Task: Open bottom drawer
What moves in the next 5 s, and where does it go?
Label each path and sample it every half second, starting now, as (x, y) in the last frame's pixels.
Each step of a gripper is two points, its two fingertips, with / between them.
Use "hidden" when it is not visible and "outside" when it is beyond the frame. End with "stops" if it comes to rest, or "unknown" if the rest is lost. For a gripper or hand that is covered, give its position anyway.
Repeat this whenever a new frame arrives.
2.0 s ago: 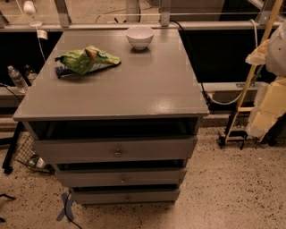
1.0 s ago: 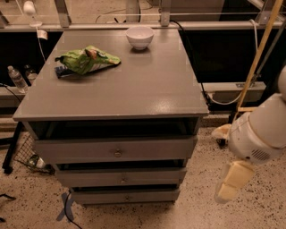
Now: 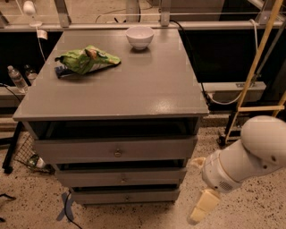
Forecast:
robot gripper: (191, 163)/(191, 222) (177, 181)/(177, 227) (170, 191)/(168, 227) (164, 195)/(162, 227) (164, 195)/(158, 227) (166, 192)/(157, 227) (168, 191)/(158, 227) (165, 189)/(155, 225) (163, 187)/(154, 224) (162, 186)/(156, 222) (165, 186)/(160, 222)

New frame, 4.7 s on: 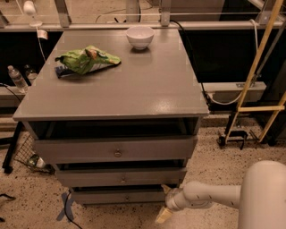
robot gripper: (162, 185)/(157, 222) (164, 185)/(159, 221) (162, 184)/(156, 217) (161, 185)/(154, 212) (160, 186)/(153, 205) (157, 189)/(154, 203) stops

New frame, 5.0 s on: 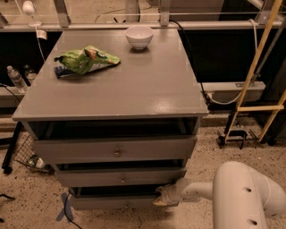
grey wooden drawer: (125, 199) (125, 199) (125, 199) (125, 200) (125, 201) (125, 202) (125, 203) (124, 205) (124, 207) (123, 209) (123, 211)
robot gripper: (156, 190)/(154, 203) (156, 190)/(154, 203) (156, 190)/(154, 203) (157, 192)/(154, 205) (157, 195)/(154, 207) (157, 196)/(155, 208) (158, 198)/(155, 210) (158, 202)/(156, 214) (159, 206)/(156, 219) (159, 209)/(157, 222) (160, 212)/(157, 225)

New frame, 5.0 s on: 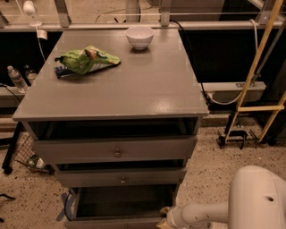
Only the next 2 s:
robot gripper: (160, 212)/(157, 225) (160, 212)/(157, 226) (161, 210)/(157, 225) (164, 203)/(158, 226) (167, 198)/(160, 227)

